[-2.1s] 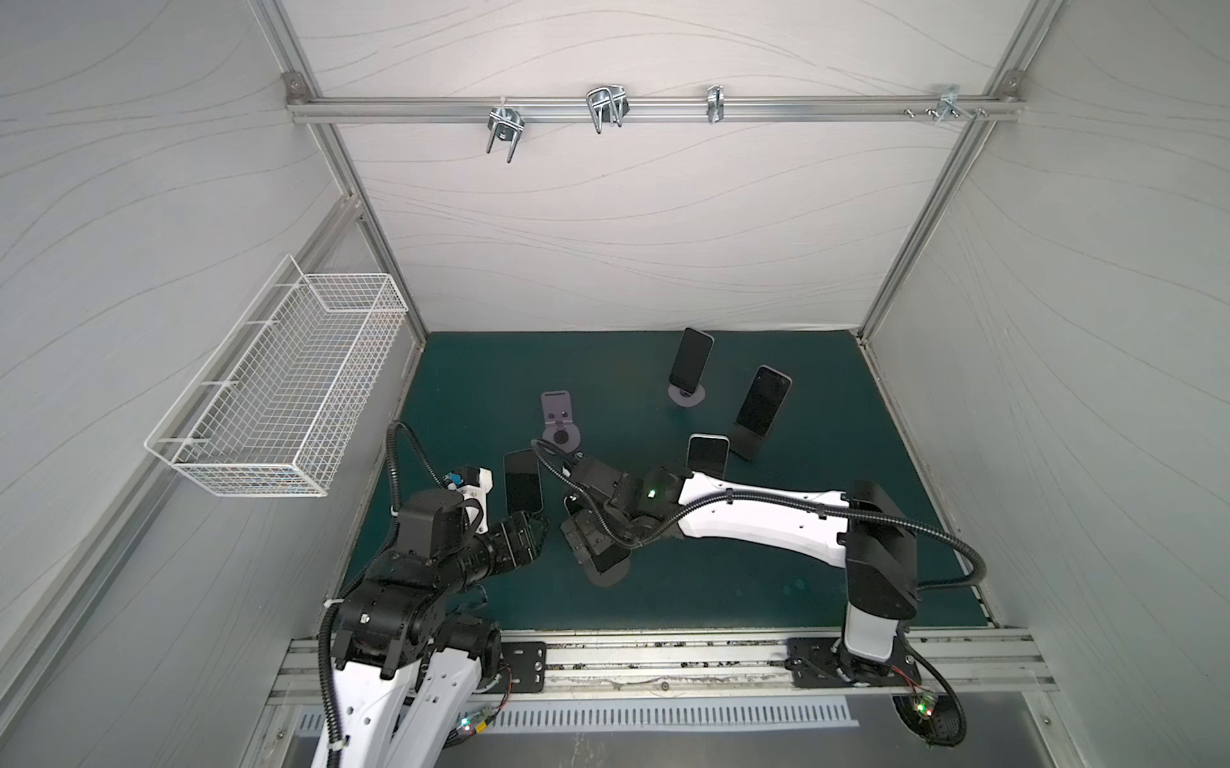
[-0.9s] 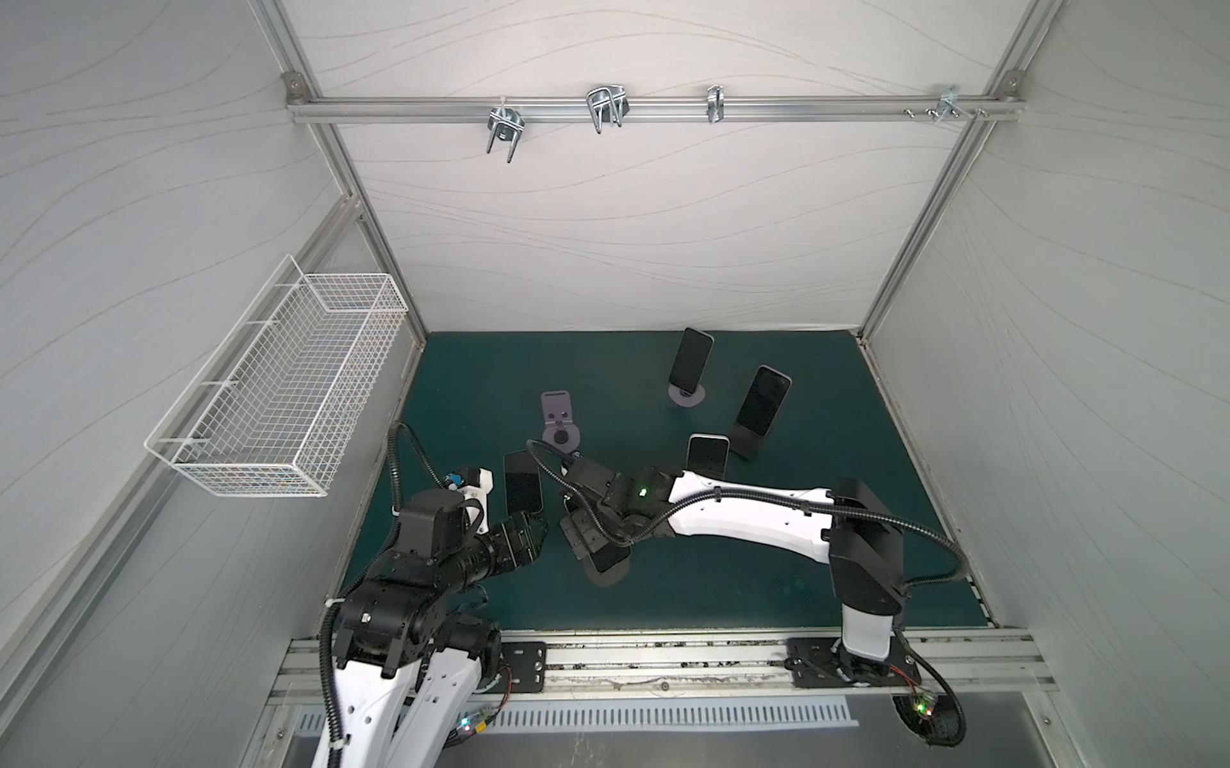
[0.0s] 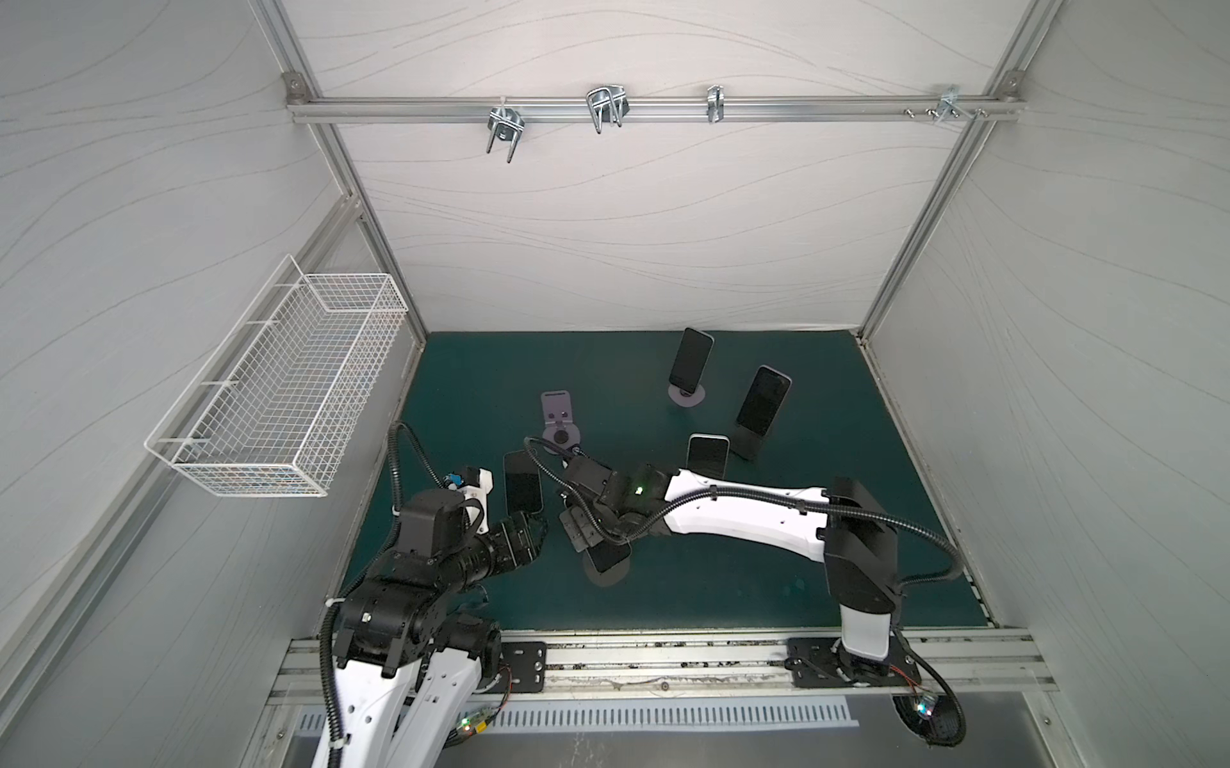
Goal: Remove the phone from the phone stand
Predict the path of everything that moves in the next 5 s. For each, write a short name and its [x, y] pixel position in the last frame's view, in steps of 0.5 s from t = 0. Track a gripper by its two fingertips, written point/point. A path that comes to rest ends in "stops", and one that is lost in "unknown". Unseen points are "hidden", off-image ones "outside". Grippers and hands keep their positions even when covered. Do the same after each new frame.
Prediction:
black phone: [600, 538] [600, 538] [600, 538] [600, 538] [600, 534] [603, 526] [611, 522] [626, 525] [648, 536] [655, 540] [673, 541]
right gripper: [578, 545]/[617, 526] [578, 545]/[617, 526] [579, 545]/[617, 526] [580, 545]/[617, 526] [580, 541]/[618, 523] [583, 533]/[622, 516] [592, 529]/[630, 512] [606, 533]/[645, 516] [627, 541]/[667, 526] [636, 545]/[676, 530] [654, 547]/[696, 534]

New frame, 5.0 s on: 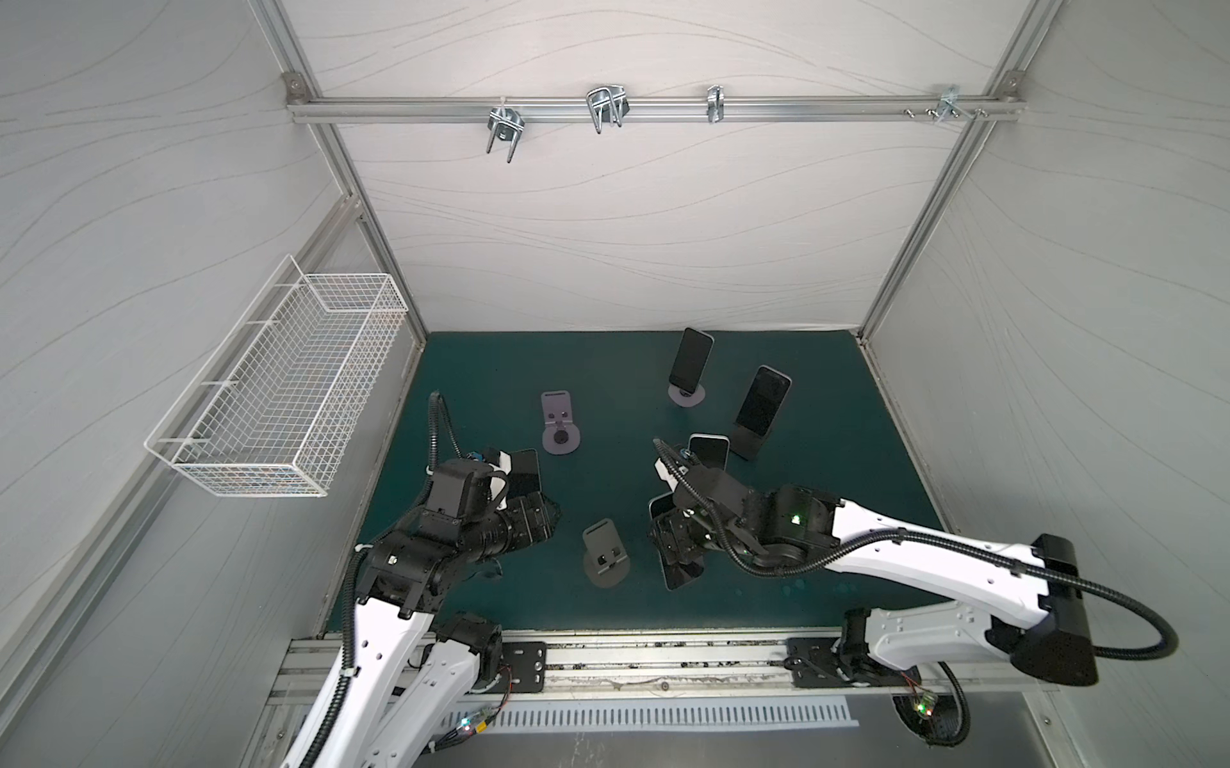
black phone: [675, 541] [700, 555] [732, 566] [766, 572] [785, 559] [782, 538] [777, 533] [774, 539] [774, 541] [777, 537] [781, 530]
left gripper: [553, 499]/[557, 526] [586, 492]/[586, 524] [617, 497]/[615, 530] [634, 496]/[632, 530] [661, 495]/[656, 528] [705, 503]/[696, 536] stops
right gripper: [655, 547]/[698, 534] [678, 555]/[723, 543] [711, 563]/[755, 555] [741, 562]/[787, 559] [761, 545]/[807, 545] [759, 520]/[805, 522] [756, 514]/[802, 519] [753, 517]/[798, 523] [753, 517]/[797, 523] [758, 513]/[802, 518] [763, 504]/[806, 511]

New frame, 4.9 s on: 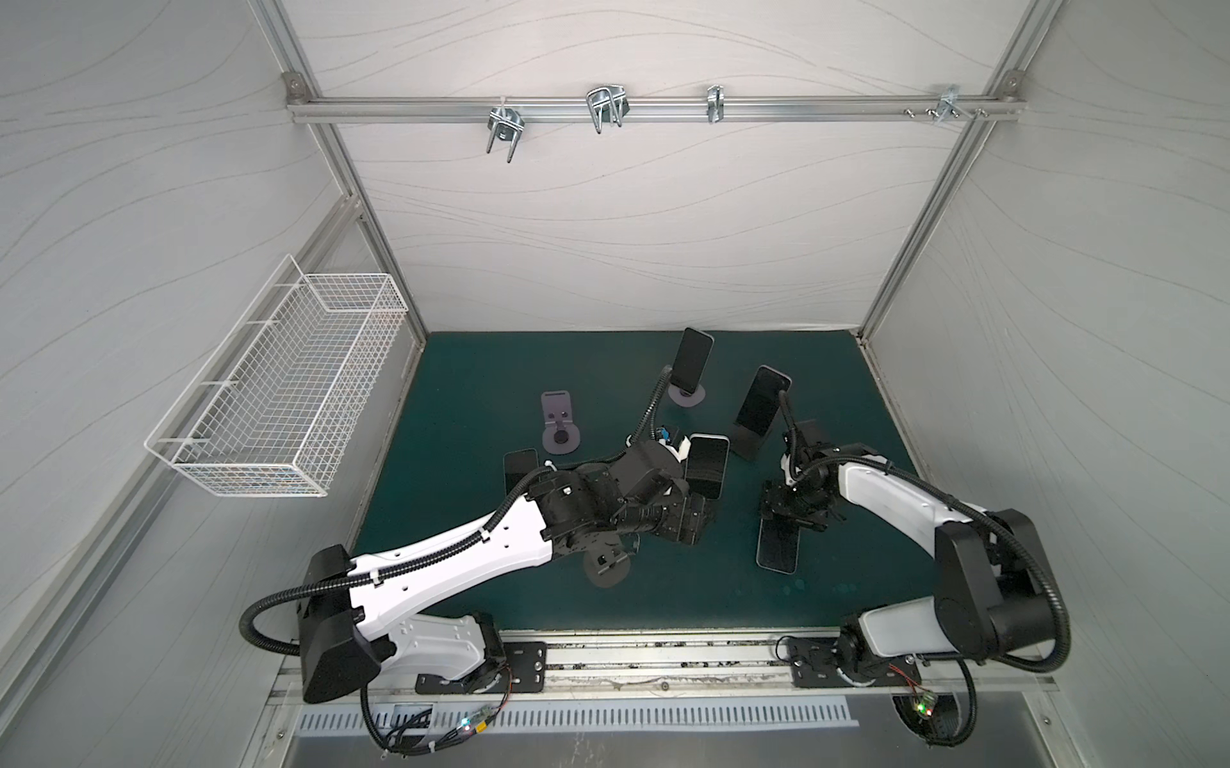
right gripper: [759, 507]/[803, 513] [773, 497]/[815, 505] [778, 499]/[819, 505] [776, 498]/[817, 504] [773, 495]/[818, 503] [774, 488]/[816, 502] [784, 471]/[804, 491] [800, 451]/[792, 476] [811, 440]/[801, 464] [807, 430]/[798, 456] [789, 454]/[782, 481]

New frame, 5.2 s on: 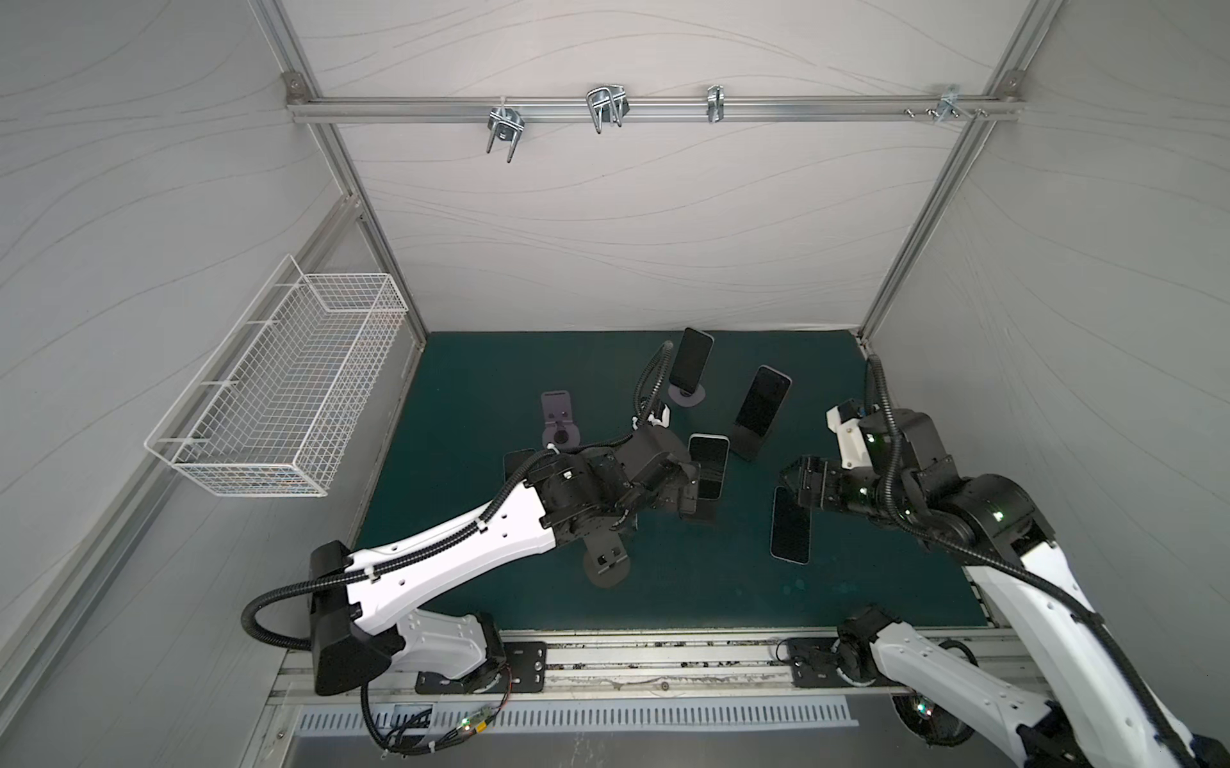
left gripper: [711, 480]/[700, 513] [721, 482]/[700, 511] [739, 486]/[703, 513] [747, 491]/[705, 513] [749, 492]/[704, 513] [747, 489]/[699, 513] [745, 487]/[694, 510] [743, 486]/[691, 508] [739, 483]/[688, 497] [731, 477]/[684, 478] [729, 475]/[683, 472]
right gripper: [788, 465]/[782, 492] [790, 497]/[788, 526] [788, 504]/[786, 535] stops

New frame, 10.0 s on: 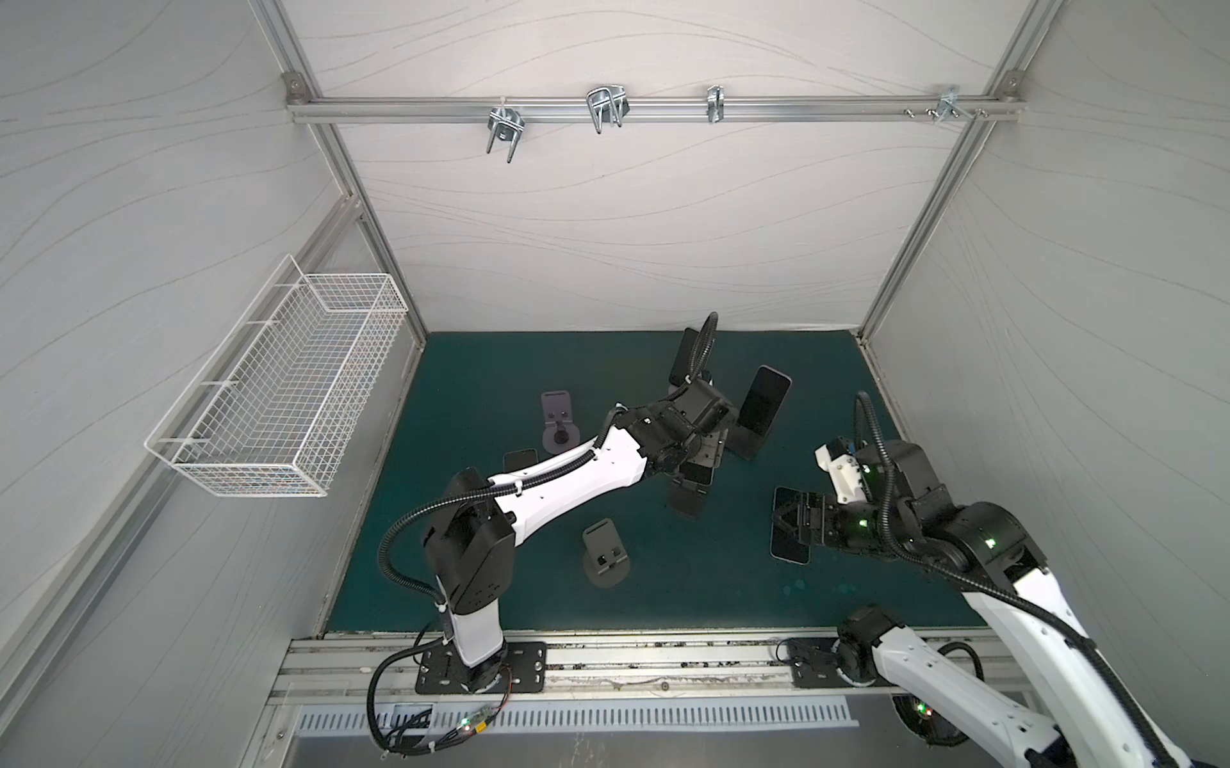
silver-edged black phone: [701, 453] [699, 447] [694, 444] [683, 436] [664, 431] [638, 436] [615, 448] [595, 458] [582, 469] [595, 476] [603, 470]
left gripper: [721, 457]/[680, 449] [718, 451]/[678, 443] [713, 448]/[673, 440] [702, 440]/[661, 433] [683, 434]/[643, 429] [658, 438]/[619, 434] [634, 447]/[595, 445] [614, 456]/[575, 455] [601, 464]/[563, 464] [615, 461]/[576, 461] [625, 447]/[584, 445]
right gripper: [778, 501]/[776, 532] [776, 497]/[774, 527] [771, 494]/[769, 523] [761, 486]/[759, 515] [746, 479]/[745, 508] [715, 476]/[715, 505] [676, 475]/[680, 507] [659, 474]/[667, 506] [645, 472]/[654, 505] [648, 471]/[658, 503] [663, 468]/[673, 499]

